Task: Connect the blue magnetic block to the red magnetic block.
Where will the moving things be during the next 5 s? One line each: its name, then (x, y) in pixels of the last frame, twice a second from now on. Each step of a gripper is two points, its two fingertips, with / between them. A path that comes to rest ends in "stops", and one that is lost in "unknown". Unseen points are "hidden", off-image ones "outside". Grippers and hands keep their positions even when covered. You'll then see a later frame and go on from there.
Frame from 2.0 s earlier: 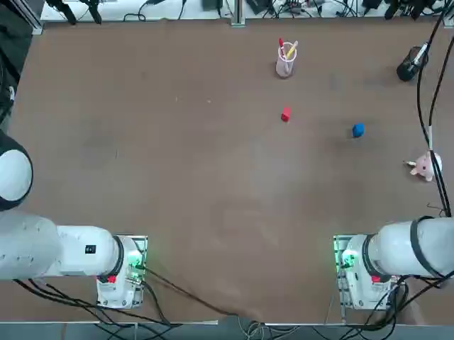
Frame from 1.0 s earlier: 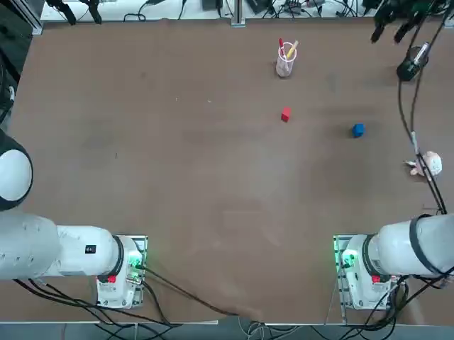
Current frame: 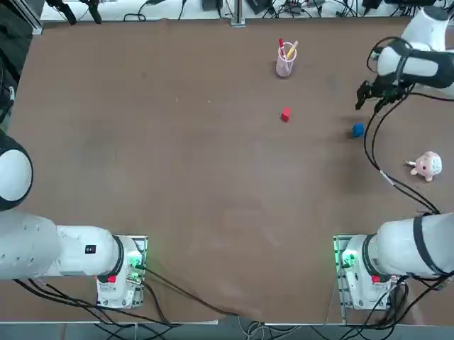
blue magnetic block: (358, 130) (358, 130) (358, 130) (358, 130) (356, 123) (353, 112) (350, 108) stops
right gripper: (357, 109)/(375, 111) (353, 123)/(370, 125) (351, 128)/(368, 130) (352, 129)/(365, 131) (350, 122)/(362, 124) (347, 113)/(359, 115) (343, 110)/(355, 111) (342, 108)/(354, 110) (343, 102)/(359, 104) (328, 100)/(344, 105) (308, 99)/(323, 108)

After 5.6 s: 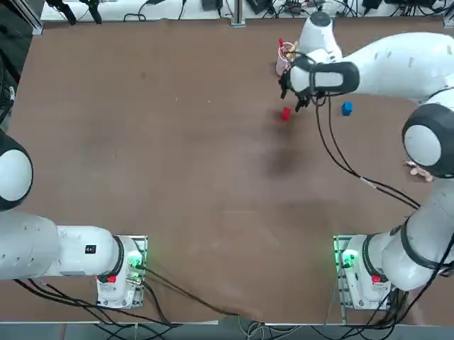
red magnetic block: (286, 114) (286, 114) (286, 114) (286, 111) (307, 98) (334, 83) (338, 90) (334, 98) (335, 103) (337, 106) (339, 106)
right gripper: (282, 98)/(297, 111) (280, 107)/(294, 120) (279, 110)/(293, 122) (281, 108)/(291, 118) (304, 96)/(310, 106) (334, 81)/(336, 91) (338, 88)/(339, 99) (335, 96)/(335, 107) (336, 101)/(336, 112) (337, 103)/(338, 114) (339, 102)/(340, 113)

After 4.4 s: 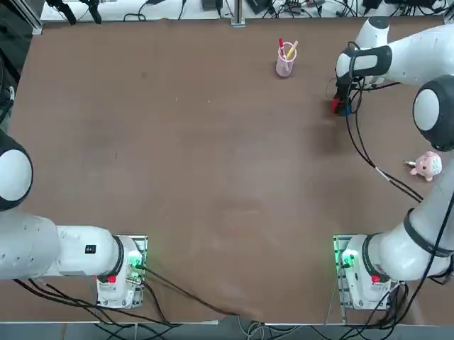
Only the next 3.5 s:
right gripper: (337, 103)/(338, 114) (339, 103)/(340, 113) (338, 100)/(341, 114) (339, 90)/(345, 107) (343, 68)/(353, 86) (354, 45)/(372, 59) (371, 32)/(393, 39) (384, 25)/(409, 25)

